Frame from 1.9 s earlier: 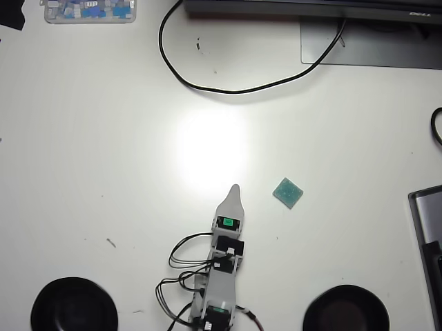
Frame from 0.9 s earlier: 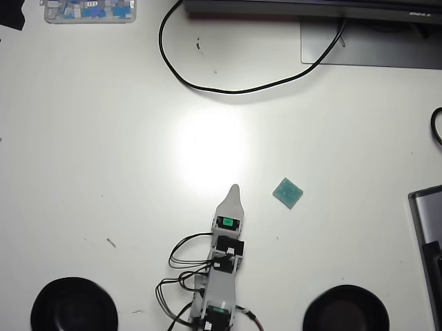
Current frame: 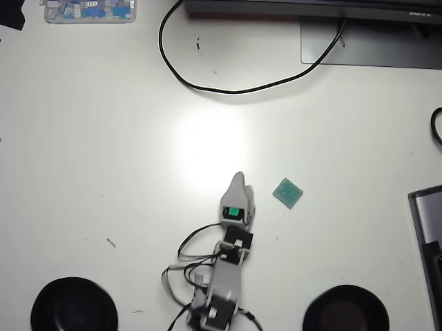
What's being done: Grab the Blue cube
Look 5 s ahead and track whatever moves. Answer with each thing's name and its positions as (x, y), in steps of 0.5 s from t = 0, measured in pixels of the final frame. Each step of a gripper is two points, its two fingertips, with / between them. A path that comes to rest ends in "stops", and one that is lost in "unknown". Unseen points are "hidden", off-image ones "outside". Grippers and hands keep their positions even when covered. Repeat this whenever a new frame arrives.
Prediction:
blue sponge cube: (288, 193) (288, 193) (288, 193) (288, 193) (288, 193) (288, 193) (288, 193) (288, 192) (290, 193) (266, 176) (186, 178)
grey robot gripper: (240, 172)/(249, 185) (244, 166)/(258, 182) (248, 161)/(268, 180) (261, 168)/(282, 188) (273, 174)/(296, 196) (280, 175)/(306, 196) (281, 175)/(307, 197) (273, 178)/(301, 200) (279, 179)/(302, 199) (253, 166)/(279, 181) (170, 175)/(199, 173)

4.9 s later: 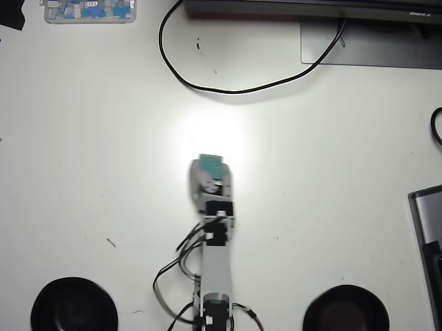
blue sponge cube: (211, 167) (117, 210) (98, 261) (86, 303) (83, 322) (85, 322) (89, 318) (93, 314) stops
grey robot gripper: (195, 160)/(225, 164) (102, 217)/(128, 199) (88, 274)/(102, 247) (79, 317)/(85, 287) (77, 330)/(80, 306) (82, 317)/(89, 294) (89, 293)/(104, 268) (96, 270)/(119, 241) (121, 228)/(152, 210) (165, 189)/(194, 187) (215, 174)/(230, 187)

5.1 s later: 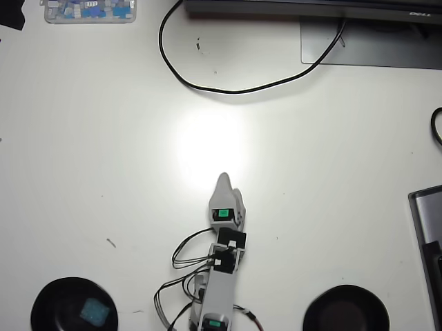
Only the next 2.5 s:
grey robot gripper: (224, 173)/(236, 189) (241, 177)/(241, 181) (220, 171)/(227, 182) stops

